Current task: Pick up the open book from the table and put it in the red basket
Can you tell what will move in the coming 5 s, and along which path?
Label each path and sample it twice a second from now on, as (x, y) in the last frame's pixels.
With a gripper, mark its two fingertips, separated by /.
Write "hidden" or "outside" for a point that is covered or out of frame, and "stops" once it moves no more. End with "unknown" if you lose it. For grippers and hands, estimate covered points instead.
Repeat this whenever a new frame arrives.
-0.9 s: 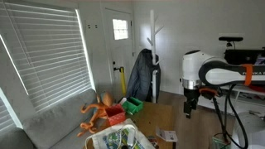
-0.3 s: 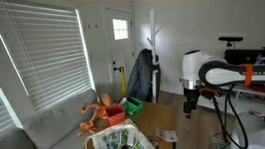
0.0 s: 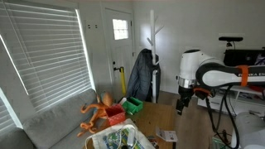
small white open book: (166, 135) (166, 135) (166, 135) (166, 135) (166, 135) (166, 135) (168, 134) (167, 129) (166, 121) (154, 114) (145, 110)
gripper: (186, 107)/(180, 114) (174, 108)/(164, 113) (173, 108)/(162, 113) (171, 116)/(159, 120) (164, 123)/(151, 128) (165, 127)/(155, 133) (165, 131)/(161, 133) (162, 127)/(161, 127) (162, 114)/(161, 114) (150, 110)/(149, 110) (141, 103)/(140, 102)

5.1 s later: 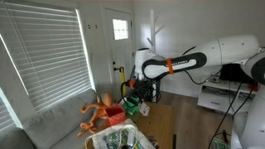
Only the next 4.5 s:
small white open book: (144, 109) (129, 100) (114, 97) (111, 100) (113, 103) (114, 106) (116, 109) (117, 111) stops
gripper: (141, 103)/(140, 103) (128, 95)/(127, 94) (110, 90)/(109, 90) (107, 96)/(107, 95) (111, 98)/(110, 97) (112, 104)/(112, 104) (114, 107)/(113, 107) (116, 110)/(116, 109) (116, 112)/(114, 108) (113, 102)/(108, 94)

